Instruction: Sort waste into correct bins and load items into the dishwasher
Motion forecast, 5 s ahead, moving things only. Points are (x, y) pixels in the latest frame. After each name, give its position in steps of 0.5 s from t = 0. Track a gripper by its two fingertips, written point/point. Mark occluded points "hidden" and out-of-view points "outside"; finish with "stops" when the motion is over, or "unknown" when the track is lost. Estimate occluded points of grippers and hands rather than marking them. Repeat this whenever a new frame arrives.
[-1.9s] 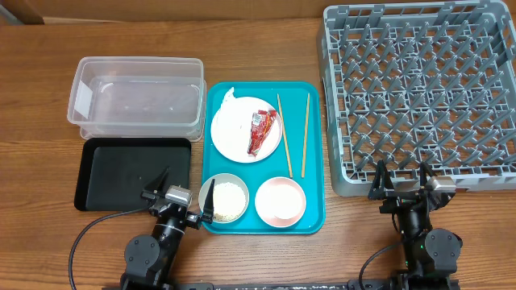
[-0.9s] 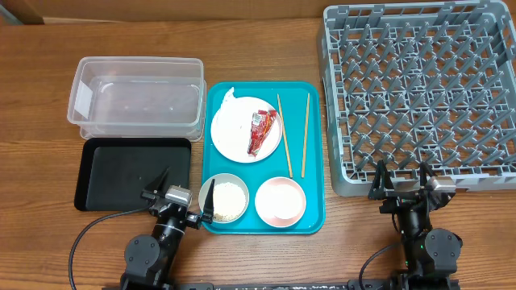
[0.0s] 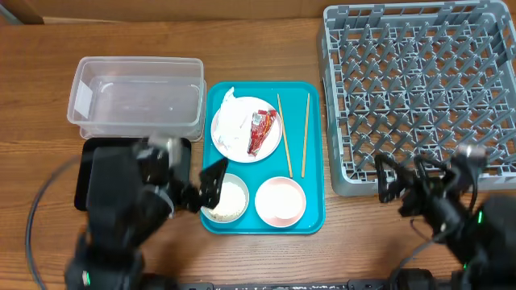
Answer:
white cup: (283, 200) (284, 198) (284, 196) (283, 143) (289, 143) (294, 150) (311, 148) (376, 139) (368, 159) (364, 162) (364, 162)
robot's left gripper: (185, 147)/(225, 160) (246, 166)/(270, 168) (268, 195)/(277, 197) (268, 146)/(268, 146) (280, 140)/(280, 140) (285, 147)/(285, 147) (285, 147)/(287, 149) (247, 151)/(276, 153) (250, 159)/(282, 167) (230, 171)/(268, 174) (228, 174)/(254, 172)
robot's right gripper: (377, 155)/(414, 155) (368, 135)/(404, 144) (367, 138)/(403, 148) (361, 138)/(395, 144) (297, 169)/(312, 135) (281, 167)/(293, 134) (286, 161)/(296, 137) (372, 146)/(399, 153) (356, 152)/(391, 165) (352, 122)/(390, 137) (346, 130)/(381, 141)

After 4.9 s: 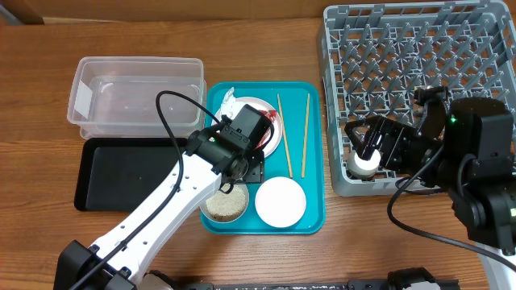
grey bowl: (224, 198) (222, 193) (200, 177) (176, 162) (169, 154) (168, 149) (175, 151) (200, 169) (219, 188) (225, 194) (228, 194)
white rice: (226, 201) (224, 197) (199, 181) (168, 179) (158, 184) (159, 184) (160, 183) (158, 178) stops
robot's left gripper: (226, 172)/(255, 170) (238, 188)/(252, 187) (239, 177)/(239, 177) (176, 150)/(176, 150) (163, 142)/(163, 142) (163, 142)/(163, 142) (163, 143)/(163, 142) (208, 158)/(208, 158) (244, 193)/(244, 193) (236, 171)/(263, 171) (250, 124)/(276, 129)

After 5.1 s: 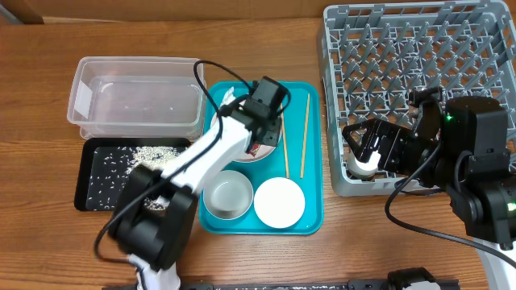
red wrapper: (260, 131) (265, 145) (218, 90) (179, 100) (164, 104) hidden (166, 103) stops
crumpled white napkin: (231, 118) (231, 118) (227, 118) (227, 118) (225, 112) (218, 89) hidden hidden (116, 96) stops
robot's left gripper: (248, 127)/(271, 131) (256, 147)/(256, 147) (199, 96)/(200, 96) (205, 97)/(223, 97) (231, 138)/(231, 138) (179, 87)/(180, 87) (144, 109)/(187, 102) (150, 130)/(205, 134) (148, 98)/(204, 107) (136, 159)/(186, 165) (158, 164)/(202, 173)

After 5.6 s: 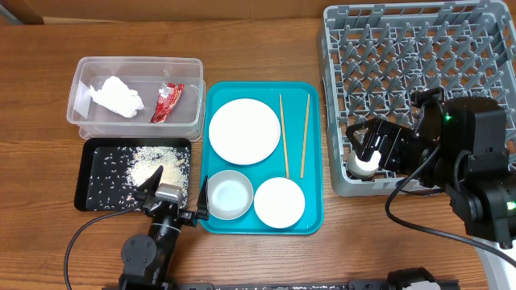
small pink bowl: (279, 202) (279, 202) (279, 202) (279, 202) (327, 162) (409, 106) (462, 84) (434, 93) (407, 103) (385, 110) (386, 111)
robot's right gripper: (349, 132)/(385, 143) (340, 127)/(373, 136) (285, 181)/(312, 177) (296, 193)/(307, 190) (312, 186)/(312, 186) (419, 105)/(420, 105) (480, 109)/(480, 109) (474, 113)/(474, 114) (443, 114)/(445, 115) (437, 116)/(437, 116) (356, 116)/(367, 118)

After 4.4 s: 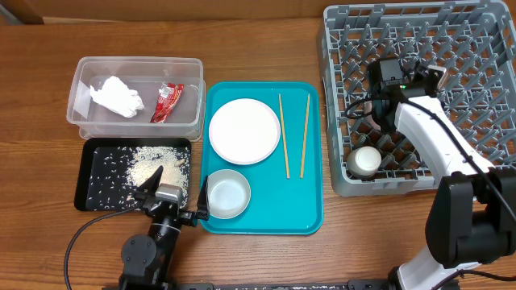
grey bowl: (226, 194) (227, 194) (228, 195) (230, 195) (357, 90) (480, 89) (478, 93) (446, 89) (419, 86) (411, 82) (411, 82)
robot's right gripper: (437, 115)/(437, 116) (393, 121)/(398, 122) (256, 169)/(271, 168) (256, 194)/(256, 194) (384, 97)/(384, 97) (507, 110)/(507, 111) (496, 112)/(496, 112) (463, 108)/(475, 111) (398, 100)/(421, 104) (295, 129)/(315, 127) (268, 144)/(283, 146)

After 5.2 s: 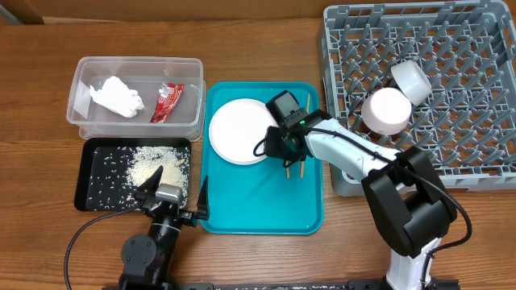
pale pink plate: (244, 131) (251, 125) (373, 27) (387, 32) (373, 37) stops
wooden chopstick: (284, 136) (284, 136) (284, 136) (284, 136) (284, 136) (284, 136) (284, 136) (308, 89) (333, 55) (338, 81) hidden
robot's right gripper: (272, 150)/(278, 151) (291, 130)/(291, 130) (414, 51)/(415, 51) (417, 55)/(418, 55) (373, 67)/(389, 67) (285, 129)/(303, 128) (280, 158)/(290, 159) (286, 143)/(286, 143) (350, 98)/(350, 98) (306, 123)/(329, 119) (301, 155)/(308, 155)

